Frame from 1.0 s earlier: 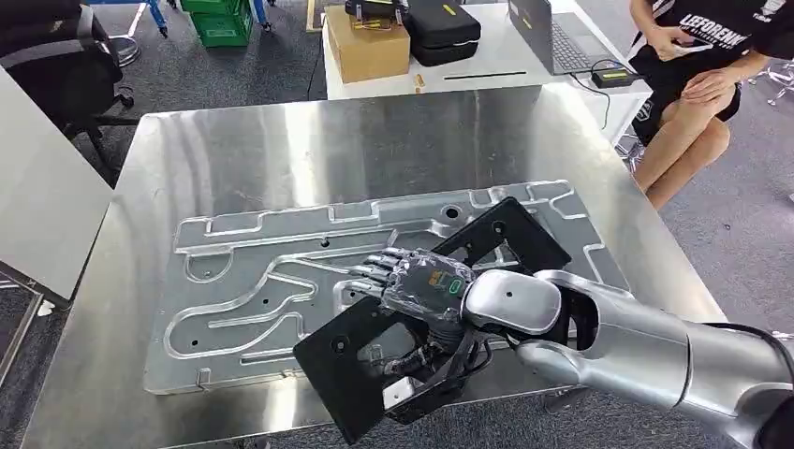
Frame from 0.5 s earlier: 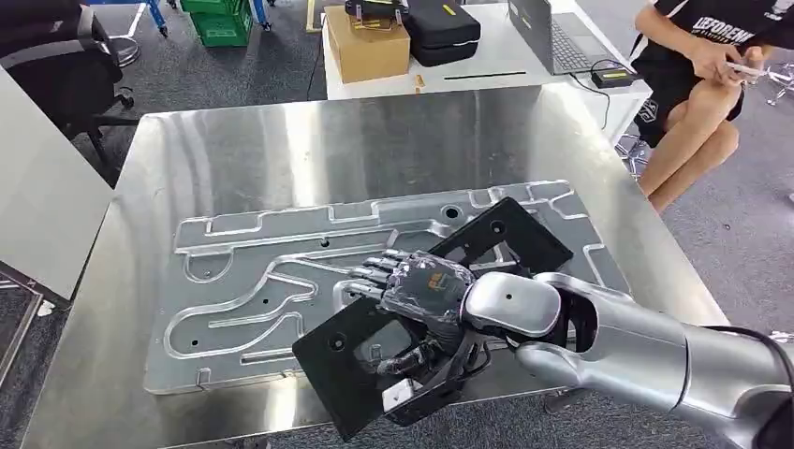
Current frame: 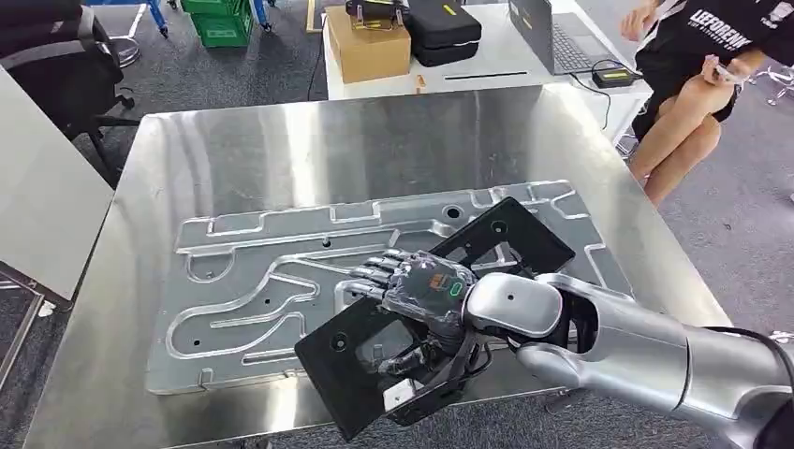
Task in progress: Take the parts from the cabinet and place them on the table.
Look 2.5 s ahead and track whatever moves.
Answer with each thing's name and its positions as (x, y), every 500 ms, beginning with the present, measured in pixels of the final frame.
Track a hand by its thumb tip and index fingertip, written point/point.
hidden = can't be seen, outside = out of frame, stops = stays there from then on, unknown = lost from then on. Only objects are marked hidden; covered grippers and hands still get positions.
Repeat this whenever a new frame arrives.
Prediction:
smartphone: (726, 73) (691, 64) hidden hidden hidden hidden
silver robot hand: (380, 368)/(345, 287) (379, 375)/(347, 293) (383, 369)/(350, 288) (385, 368)/(352, 286) (392, 363)/(357, 281) (397, 362)/(365, 280)
human hand on the left: (649, 21)/(636, 38) (687, 42)/(677, 61) (673, 40)/(682, 57) (683, 38)/(692, 53) outside outside
human hand on the right: (715, 60)/(707, 77) (700, 62)/(679, 71) (694, 40)/(671, 50) (699, 29)/(676, 43) (715, 51)/(700, 64) (706, 34)/(700, 59)

